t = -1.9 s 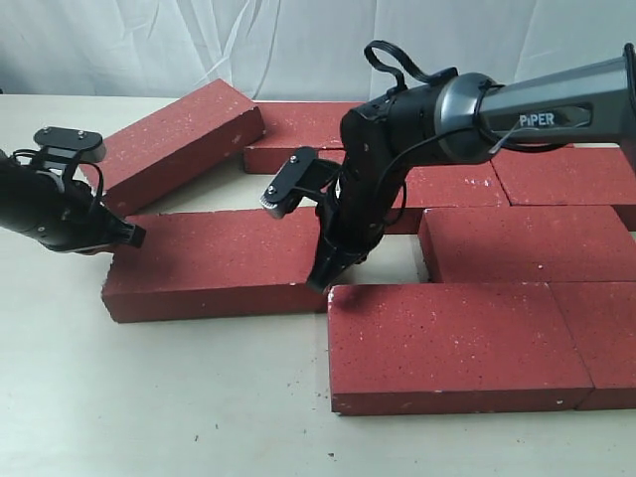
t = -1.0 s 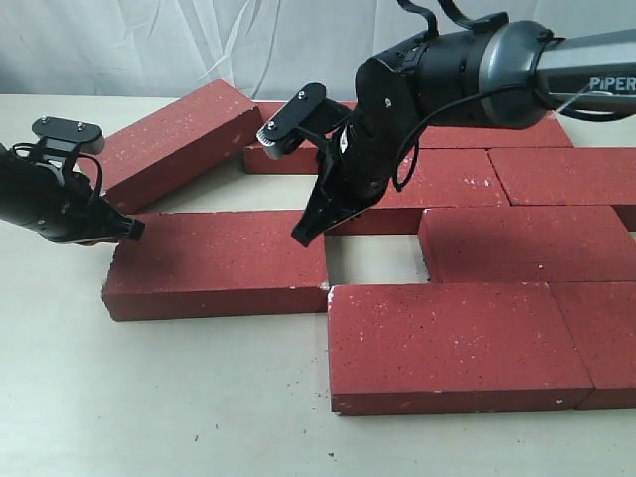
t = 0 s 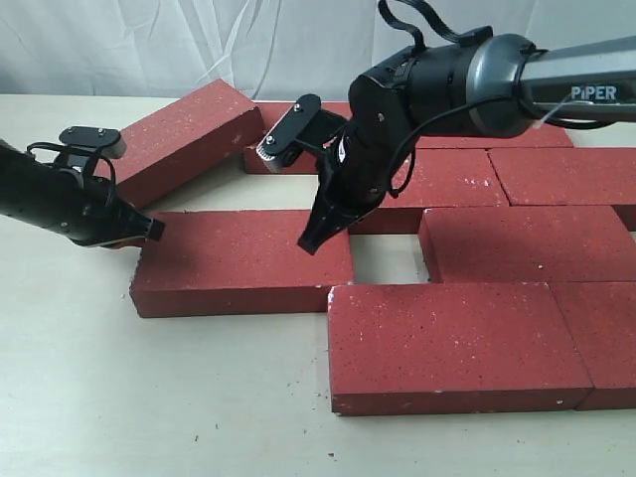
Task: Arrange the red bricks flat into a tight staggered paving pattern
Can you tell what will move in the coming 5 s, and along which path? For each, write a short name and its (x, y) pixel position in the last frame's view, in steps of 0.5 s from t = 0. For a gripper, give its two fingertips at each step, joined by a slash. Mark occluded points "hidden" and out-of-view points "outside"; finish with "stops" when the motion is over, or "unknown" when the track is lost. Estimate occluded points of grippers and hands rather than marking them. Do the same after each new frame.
red brick: (243, 261) (269, 260) (295, 258) (313, 257) (316, 256) (318, 258) (326, 258) stops
robot's left gripper: (152, 241)/(153, 241) (178, 241)/(178, 241) (200, 241)/(200, 241) (228, 238)/(228, 238) (226, 235)/(226, 235) (204, 271)/(205, 271) (229, 269)/(229, 270) (210, 265)/(211, 265) (182, 232)/(182, 232) (122, 167)/(123, 168) (42, 188)/(42, 188)
robot's right gripper: (335, 221)/(335, 220) (384, 194)/(384, 194) (383, 188)/(383, 188) (382, 187)/(382, 187) (382, 187)/(382, 187) (382, 187)/(382, 187) (382, 187)/(382, 187) (382, 187)/(382, 187) (369, 186)/(369, 186) (327, 69)/(327, 69) (299, 79)/(299, 79)

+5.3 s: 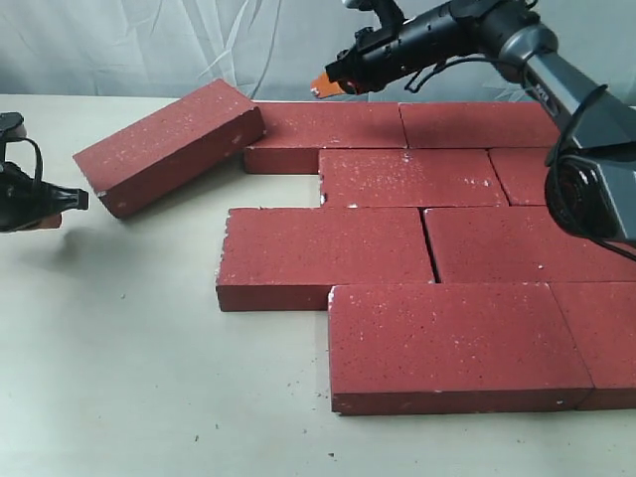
red brick: (171, 147) (171, 147) (171, 147) (176, 151) (189, 162) (190, 166) (189, 167) (181, 175) (171, 185) (156, 205) (151, 219)
robot's left gripper: (59, 220)/(59, 220) (38, 151)/(38, 151) (101, 43)/(101, 43) (166, 89)/(167, 89) (170, 123)/(171, 123) (209, 38)/(209, 38) (249, 57)/(249, 57) (235, 97)/(235, 97) (239, 61)/(239, 61) (214, 119)/(214, 120) (121, 48)/(121, 48)
robot's right gripper: (310, 90)/(310, 90) (355, 86)/(356, 86) (352, 165)/(352, 165) (348, 165)/(348, 165) (348, 165)/(348, 165) (349, 159)/(349, 159) (350, 156)/(350, 156) (350, 156)/(350, 156) (350, 156)/(350, 156) (352, 151)/(352, 151) (336, 167)/(336, 167)

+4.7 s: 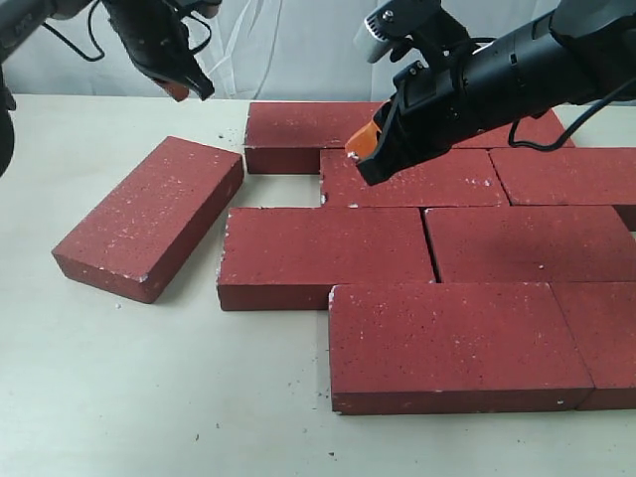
red brick: (151, 219) (151, 219) (151, 219) (146, 216) (141, 213) (131, 204) (126, 198) (126, 198) (126, 198) (126, 198) (132, 192)
robot's left gripper: (184, 97)/(184, 97) (96, 97)/(96, 97) (138, 223)/(138, 223) (200, 253)/(200, 253) (166, 280)/(166, 280) (83, 263)/(83, 263) (47, 241)/(47, 241) outside outside outside (27, 213)/(28, 213)
robot's right gripper: (352, 150)/(352, 150) (293, 195)/(293, 194) (266, 225)/(266, 225) (272, 209)/(272, 209) (274, 202)/(274, 202) (275, 198)/(275, 198) (269, 189)/(269, 189) (220, 133)/(220, 133) (233, 172)/(233, 172) (232, 179)/(232, 179) (223, 190)/(223, 190)

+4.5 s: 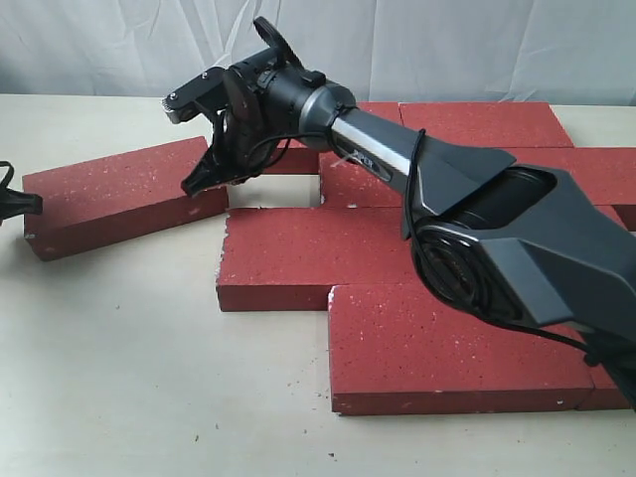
red brick: (325, 258) (319, 258) (313, 258) (307, 259) stops
red brick: (126, 198) (132, 192) (138, 187) (142, 187) (148, 190) (152, 190) (198, 190) (220, 190) (228, 190) stops
robot's left gripper: outside (27, 213)/(28, 213) (42, 185)/(43, 185) (51, 187)/(52, 187) (52, 176)/(52, 176) (62, 177)/(62, 178) (109, 178)/(109, 178) (137, 176)/(137, 177) (146, 176)/(146, 176) (125, 174)/(125, 174) (114, 253)/(114, 253)
robot's right gripper: (232, 179)/(232, 179) (223, 190)/(223, 190) (240, 194)/(240, 194) (240, 199)/(241, 199) (267, 178)/(267, 178) (295, 161)/(295, 161) (375, 188)/(375, 188) (410, 163)/(410, 163) (412, 163)/(412, 163) (412, 163)/(412, 163) (403, 164)/(403, 164)

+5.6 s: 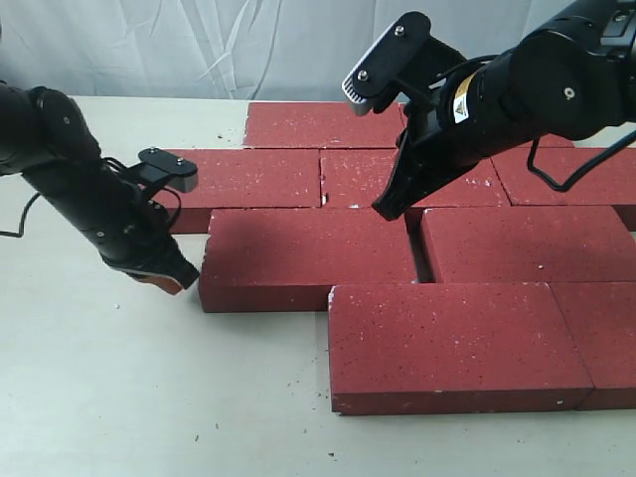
red brick: (307, 259) (309, 258) (317, 257) (329, 258) stops
robot's left gripper: (174, 290)/(174, 290) (201, 289)/(201, 290) (202, 289)/(202, 290) (222, 288)/(222, 288) (199, 282)/(200, 282) (204, 165)/(204, 165) (76, 175)/(76, 175) (8, 137)/(9, 137) (0, 124)/(1, 125) outside outside
robot's right gripper: (401, 162)/(402, 162) (401, 162)/(401, 161) (400, 161)/(400, 161) (399, 162)/(399, 162) (398, 162)/(399, 162) (361, 110)/(361, 110) (465, 142)/(465, 142) outside outside outside outside

